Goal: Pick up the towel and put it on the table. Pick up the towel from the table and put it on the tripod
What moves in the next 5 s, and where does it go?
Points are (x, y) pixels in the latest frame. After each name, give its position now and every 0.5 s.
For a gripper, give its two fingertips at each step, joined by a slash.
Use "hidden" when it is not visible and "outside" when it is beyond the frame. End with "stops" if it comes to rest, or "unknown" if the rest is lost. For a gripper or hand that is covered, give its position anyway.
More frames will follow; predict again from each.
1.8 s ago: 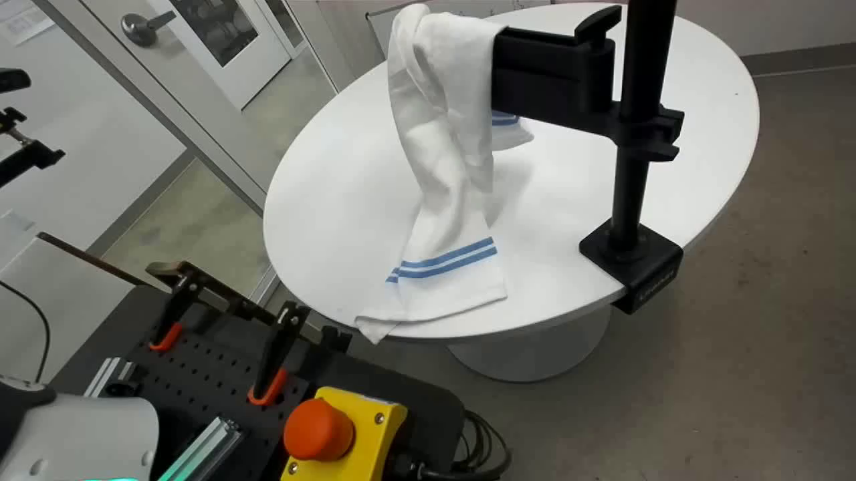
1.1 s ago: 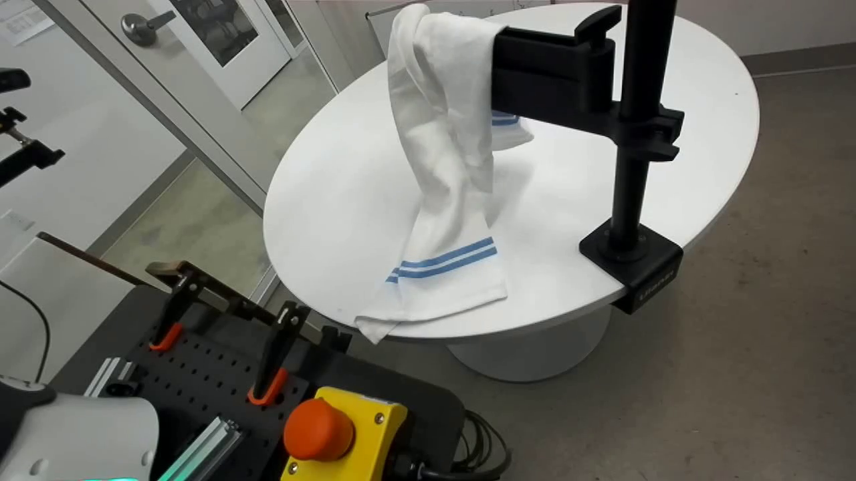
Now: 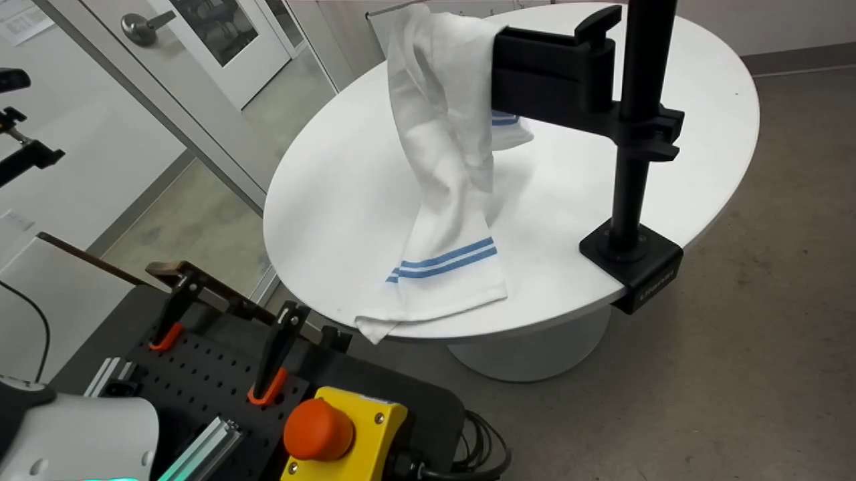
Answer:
white towel with blue stripes: (445, 166) (445, 166) (445, 166) (445, 166) (443, 163) (418, 136) (380, 131) (341, 133) (309, 140) (327, 177) (348, 201)
gripper: outside (437, 3)/(368, 17) (434, 27)/(400, 33) (423, 28)/(421, 29) (419, 25)/(417, 25) outside outside outside (214, 14)/(212, 14) (270, 85)/(269, 85) (316, 128)/(305, 130)

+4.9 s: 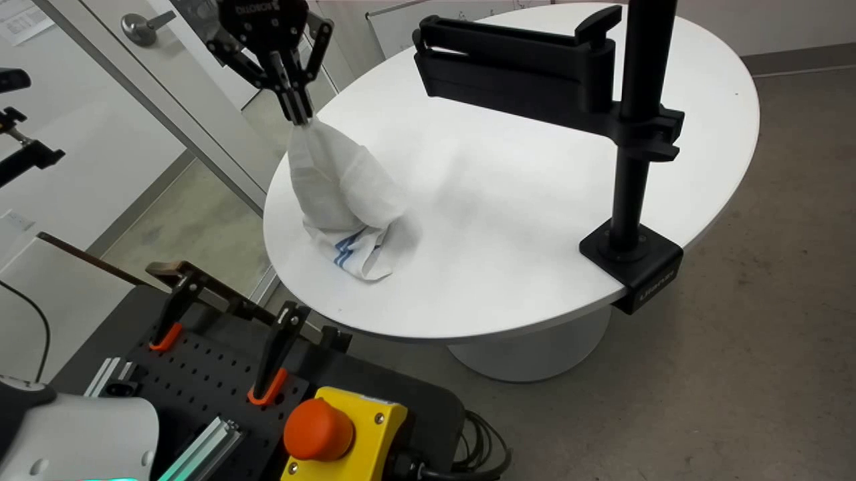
white towel with blue stripes: (346, 199) (356, 214) (362, 223) stops
gripper: (310, 124)/(303, 125) (343, 135)/(297, 145) (362, 107)/(288, 121) (376, 92)/(285, 102) (366, 112)/(277, 120) (360, 144)/(280, 154) (379, 169)/(310, 186) (392, 186)/(327, 208) (392, 201)/(339, 220) (376, 217)/(359, 223) (368, 216)/(365, 217)

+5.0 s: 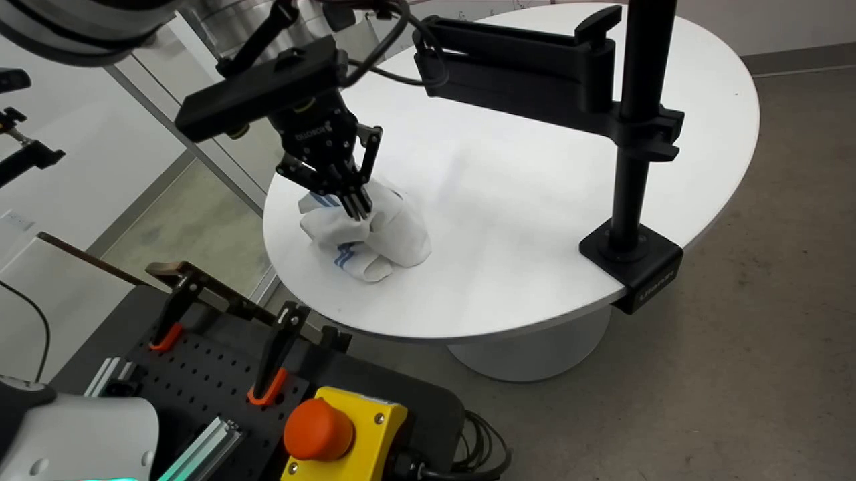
white towel with blue stripes: (364, 226) (360, 211) (354, 186) (371, 150) (392, 102) (416, 54) (440, 44) (453, 69) (467, 94) (476, 111) (476, 111)
gripper: (368, 216)/(365, 217) (343, 184)/(341, 184) (307, 113)/(304, 113) (276, 7)/(272, 7) outside outside outside outside outside outside outside

